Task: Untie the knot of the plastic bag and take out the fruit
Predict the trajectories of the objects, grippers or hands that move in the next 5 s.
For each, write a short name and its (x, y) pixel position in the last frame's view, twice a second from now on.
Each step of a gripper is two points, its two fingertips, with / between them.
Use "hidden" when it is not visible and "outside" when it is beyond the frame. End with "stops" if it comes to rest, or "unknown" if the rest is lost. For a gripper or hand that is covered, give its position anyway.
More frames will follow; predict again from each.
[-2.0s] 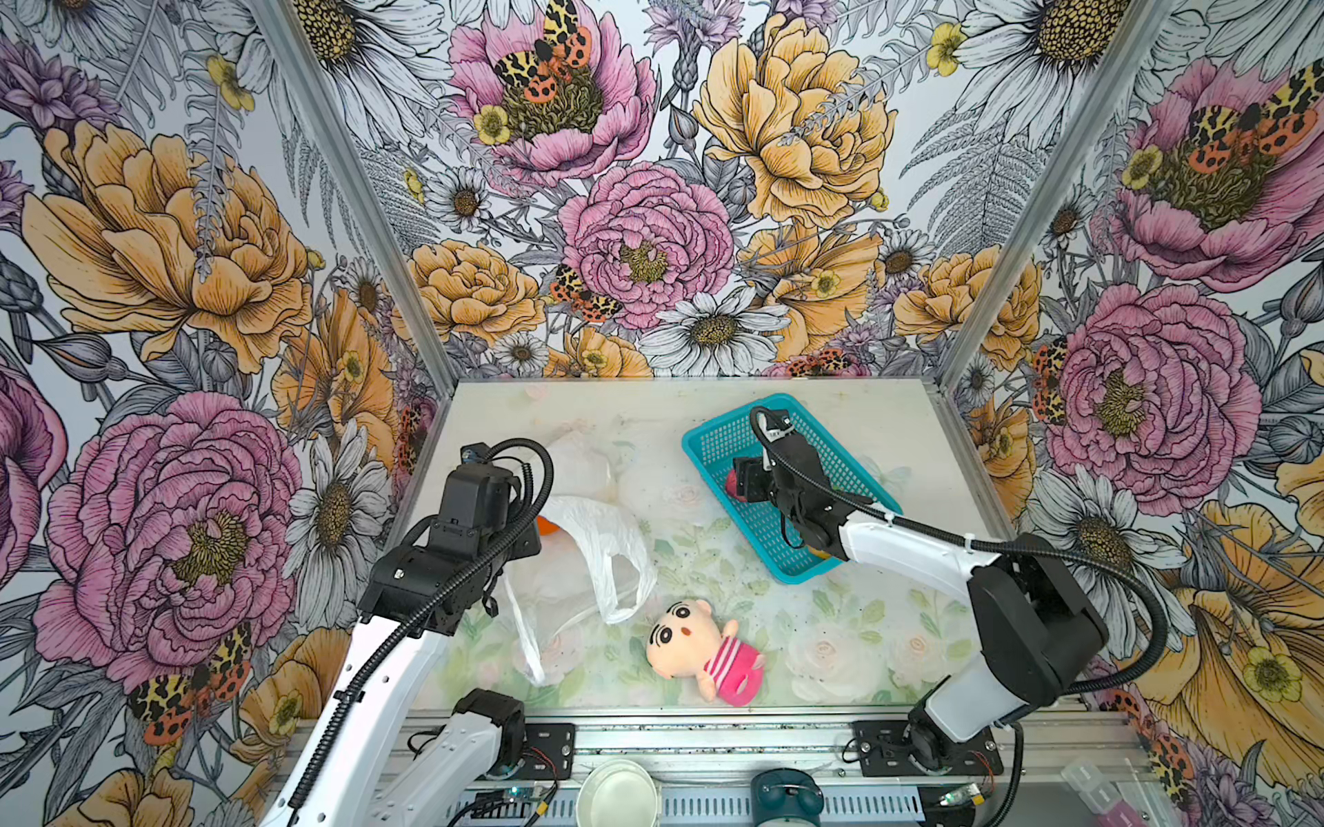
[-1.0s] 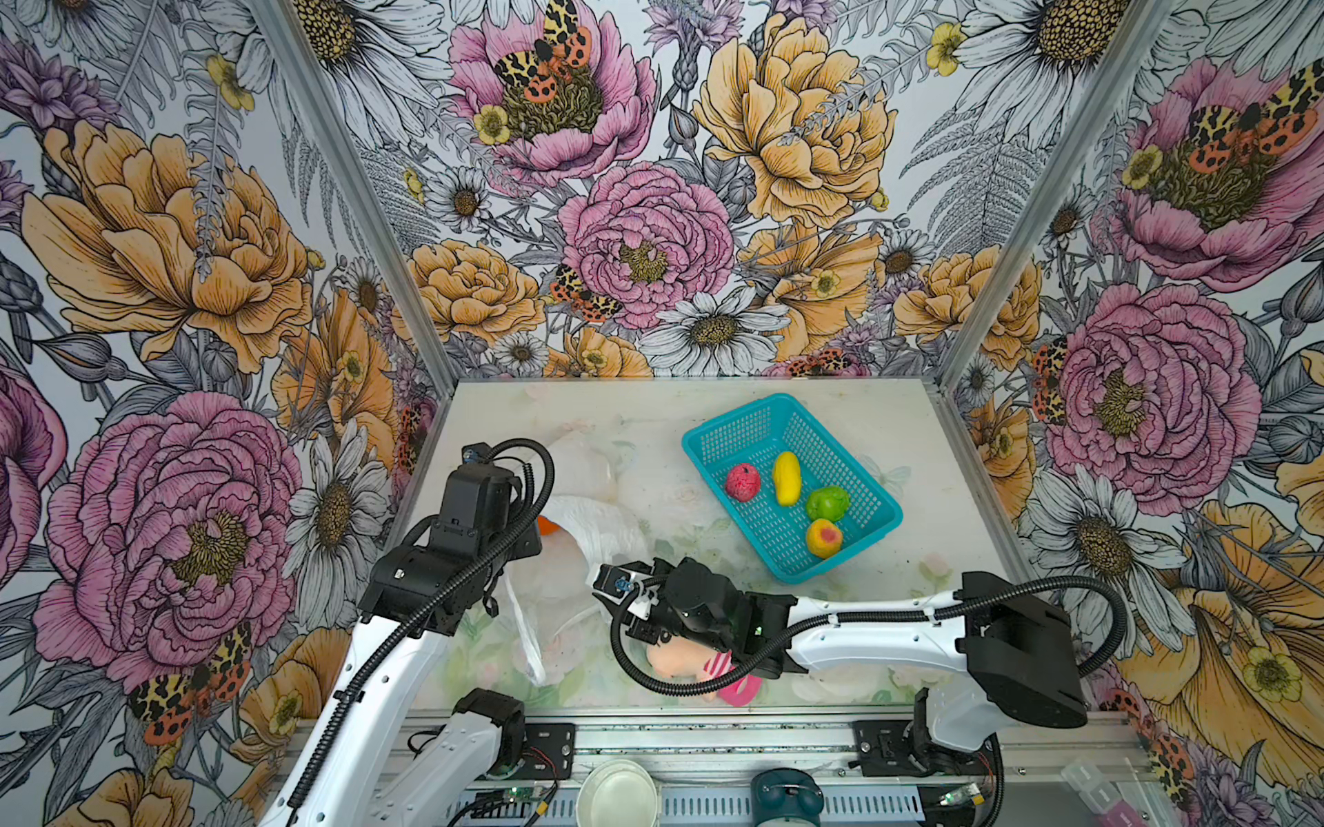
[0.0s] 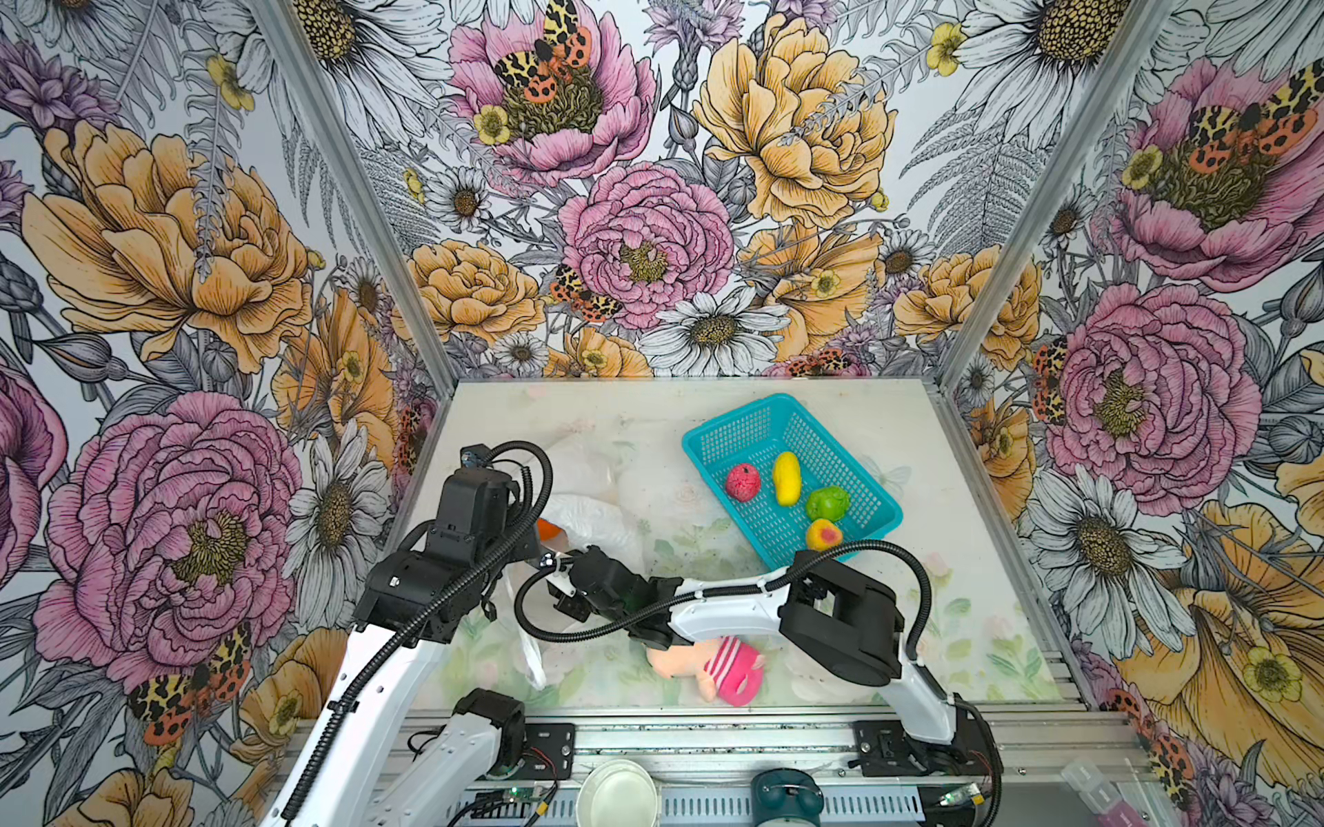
orange: (542, 525) (542, 525) hidden hidden (555, 543) (578, 572) (659, 516) (746, 449) (768, 438) (768, 449) (768, 451)
robot's right gripper: (546, 574)/(556, 558) (526, 545)/(561, 515) (530, 528)/(559, 507) (556, 542)/(582, 521) (557, 548)/(584, 525) (567, 584)/(592, 550) (640, 538)/(671, 510) (759, 446)/(791, 445) (758, 443)/(785, 446) (753, 451)/(790, 455) (742, 457)/(778, 452)

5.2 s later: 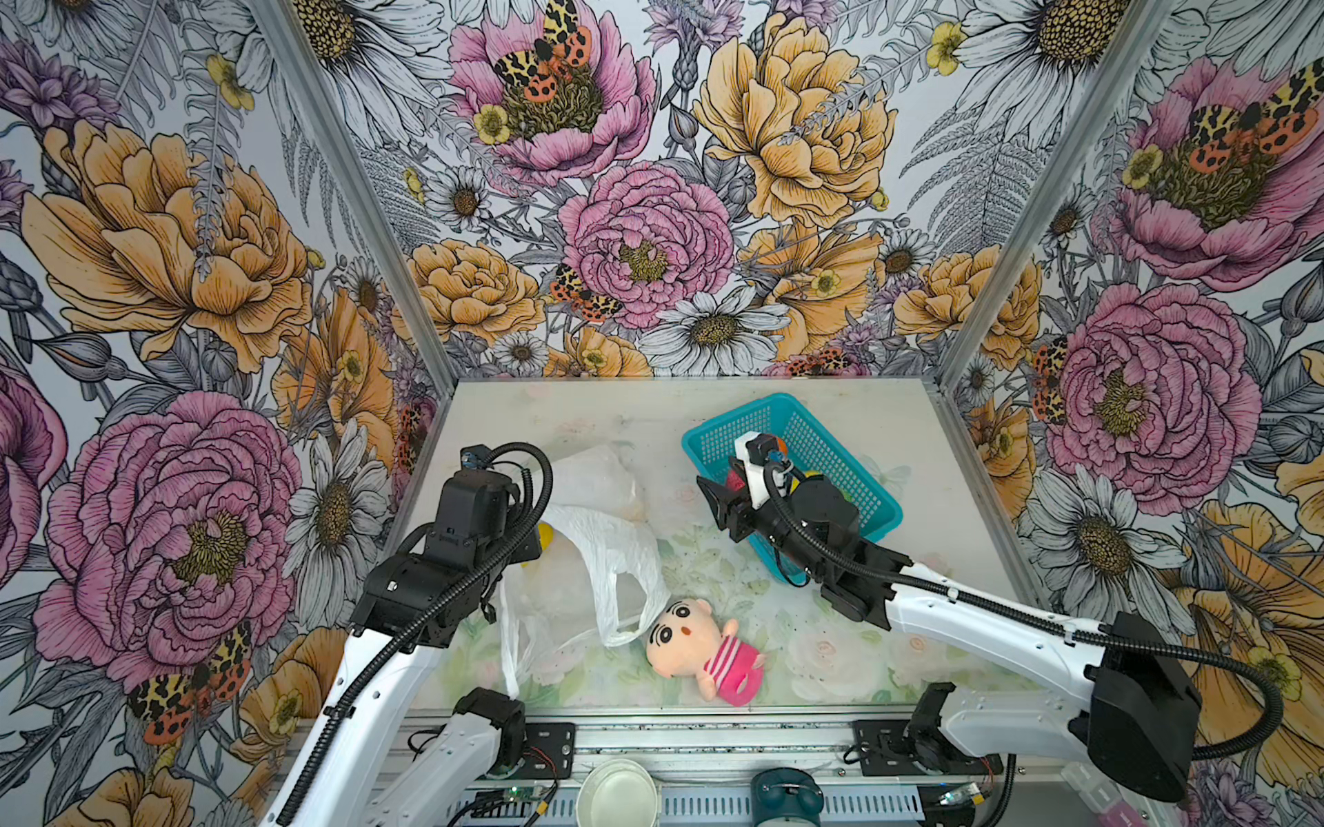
robot's right gripper: (698, 480)/(728, 462) (585, 603)/(599, 571) (551, 605)/(563, 579) (528, 593)/(545, 566) (519, 578)/(555, 541) (511, 548)/(553, 520) (534, 535)/(557, 522) (544, 555)/(574, 533) (512, 546)/(552, 514) (520, 542)/(543, 522) (553, 550)/(569, 536)

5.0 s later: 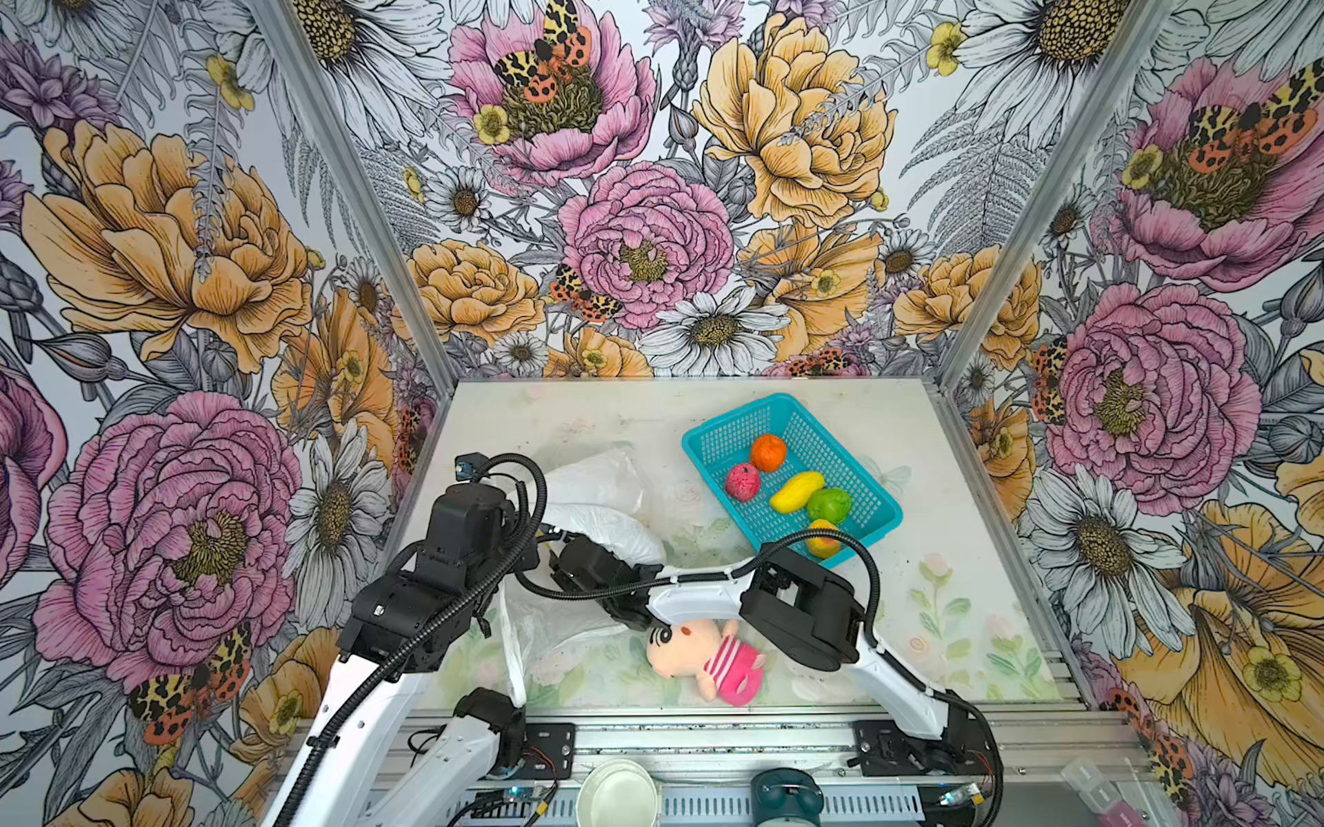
yellow mango: (797, 492) (797, 492) (797, 492) (797, 492) (789, 494) (767, 500) stops
yellow mango: hidden (573, 552) (635, 556) (747, 473) (796, 455) hidden (801, 490) stops
robot's right gripper: (553, 550)/(569, 536) (572, 572)/(585, 555) (615, 567)/(628, 548) (737, 460)/(754, 456) (770, 467)/(783, 470) (754, 469)/(789, 479) (730, 476)/(759, 471) (591, 604)/(607, 574) (537, 624)/(548, 604) (554, 574)/(575, 552) (587, 557)/(621, 528)

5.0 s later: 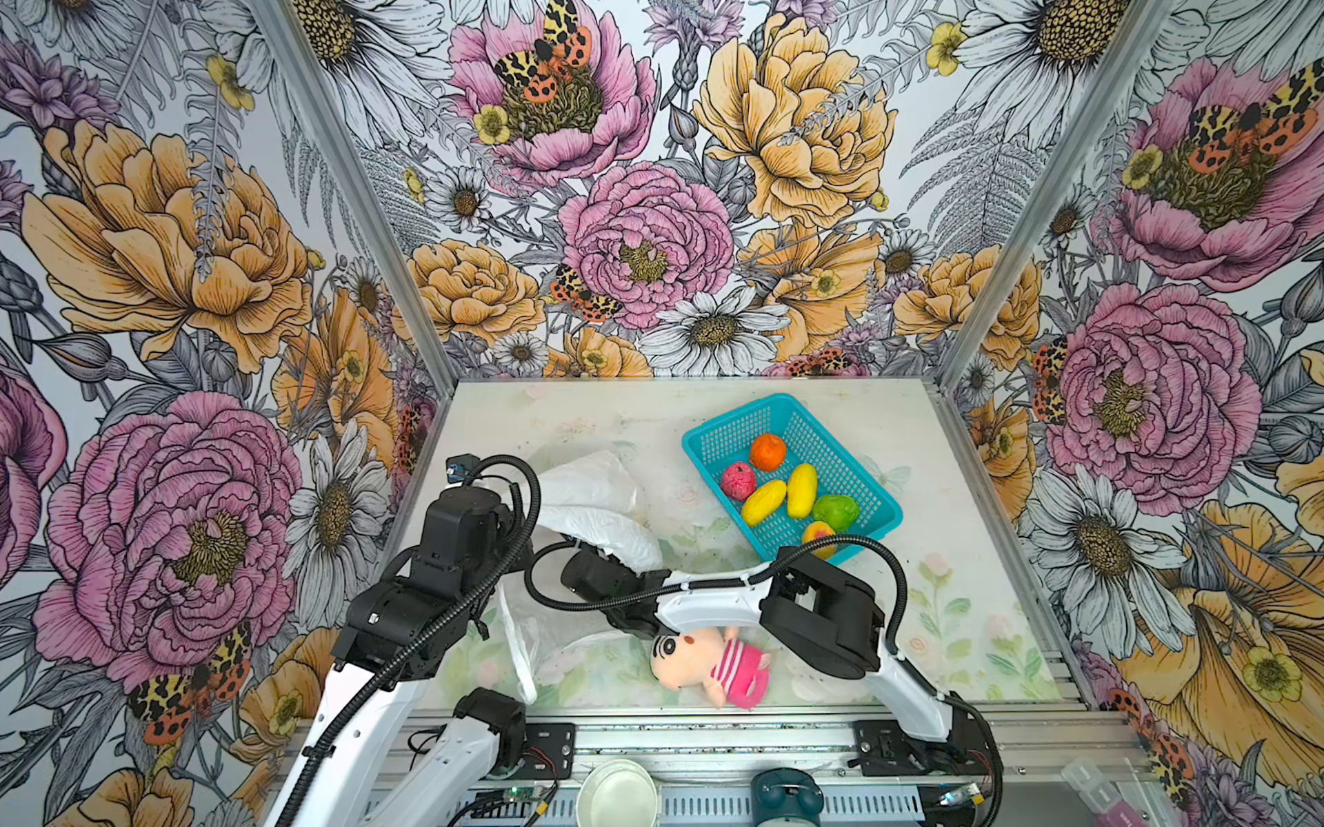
orange-yellow mango: hidden hidden (583, 544) (587, 562) (656, 527) (742, 477) (762, 474) (761, 488) (757, 505) (757, 517) (757, 517)
robot's right gripper: (587, 557)/(621, 528) (600, 551)/(624, 533) (604, 561)/(621, 546) (591, 586)/(607, 566) (638, 580)/(653, 558) (740, 494)/(759, 488) (757, 493)/(775, 497) (749, 493)/(780, 499) (745, 487)/(788, 487) (637, 588)/(658, 562) (568, 632)/(581, 609)

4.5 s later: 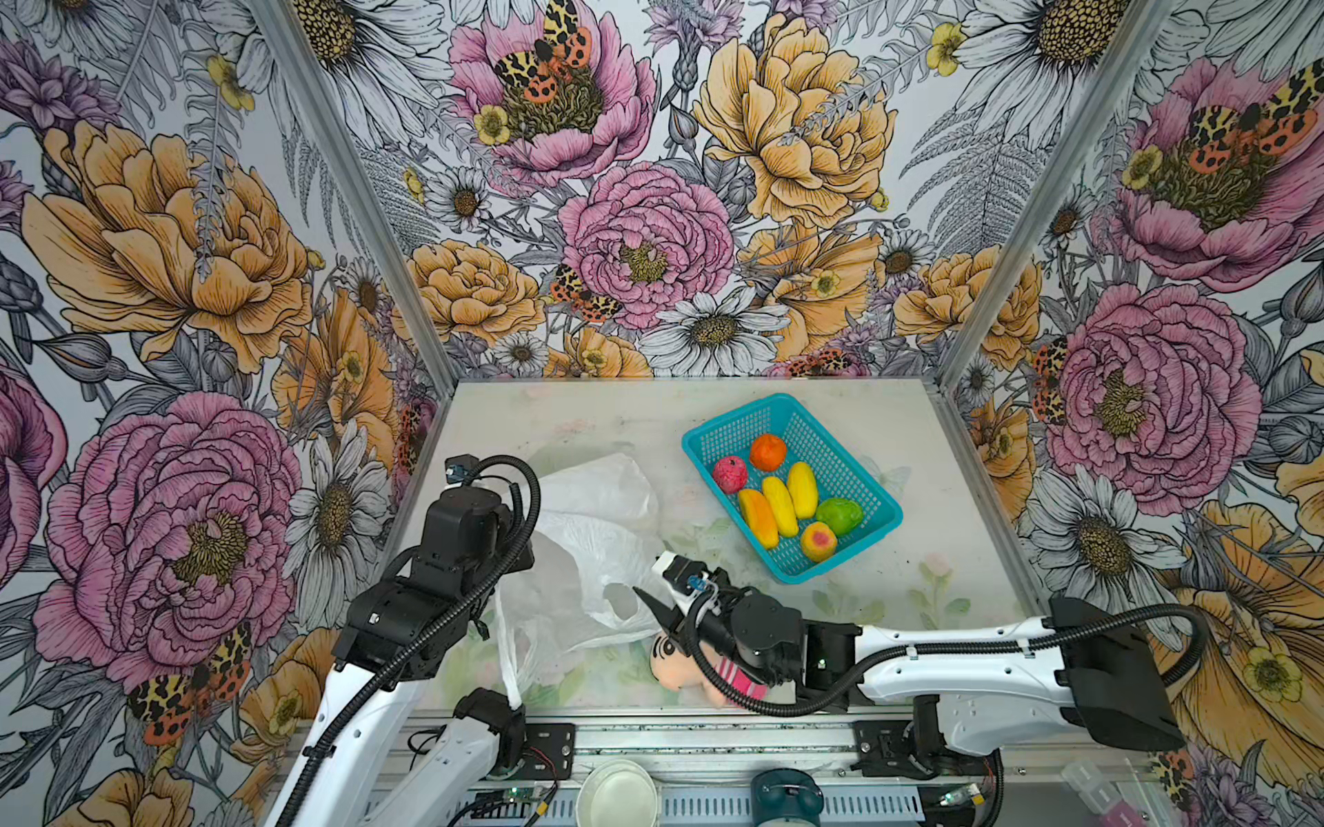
round yellow fruit: hidden hidden hidden hidden hidden hidden hidden hidden (594, 566) (598, 591) (658, 569)
robot's left gripper: (507, 520)/(509, 520) (508, 520)/(510, 520) (508, 520)/(510, 520) (509, 521)/(511, 521) (510, 521)/(512, 521) (513, 521)/(514, 521) (524, 523)/(526, 523) (522, 523)/(524, 522) (518, 522)/(520, 521) (507, 520)/(509, 519) (478, 520)/(480, 520)
robot's right gripper: (637, 588)/(658, 562) (568, 632)/(581, 609) (571, 585)/(584, 568) (584, 571)/(602, 552) (609, 551)/(637, 524) (595, 544)/(627, 515) (599, 520)/(626, 501) (606, 533)/(632, 513) (588, 575)/(611, 547) (581, 608)/(600, 569) (637, 585)/(657, 547)

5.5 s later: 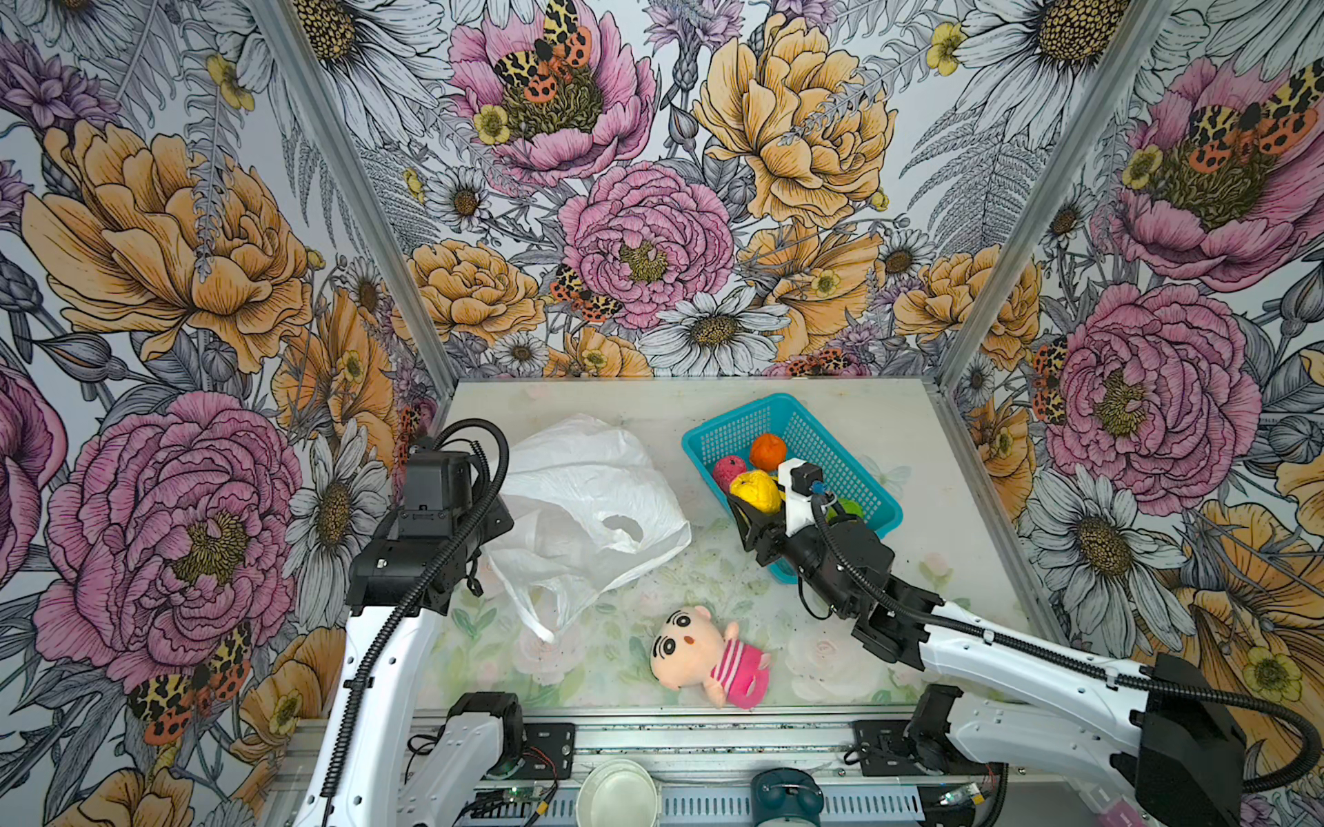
white plastic bag: (579, 521) (585, 493) (591, 465) (590, 424) (594, 420) (602, 422) (597, 428) stops
round yellow fruit: (755, 494) (763, 503) (770, 511) hidden hidden (797, 560) (797, 560) (796, 560) (792, 558) stops
robot's left gripper: (482, 507)/(483, 506) (526, 469)/(528, 468) (531, 426)/(532, 425) (533, 362)/(535, 362) (547, 364)/(549, 364) (536, 382)/(586, 363) (496, 421)/(552, 398) (408, 533)/(455, 489) (426, 520)/(470, 484) (461, 487)/(512, 466) (483, 497)/(535, 484)
robot's right gripper: (730, 496)/(762, 483) (766, 505)/(796, 507) (760, 506)/(789, 509) (771, 489)/(803, 493) (791, 513)/(824, 517) (779, 510)/(828, 518) (815, 483)/(868, 498) (967, 448)/(1023, 486) (924, 501)/(972, 530) (883, 474)/(933, 487) (874, 474)/(925, 482)

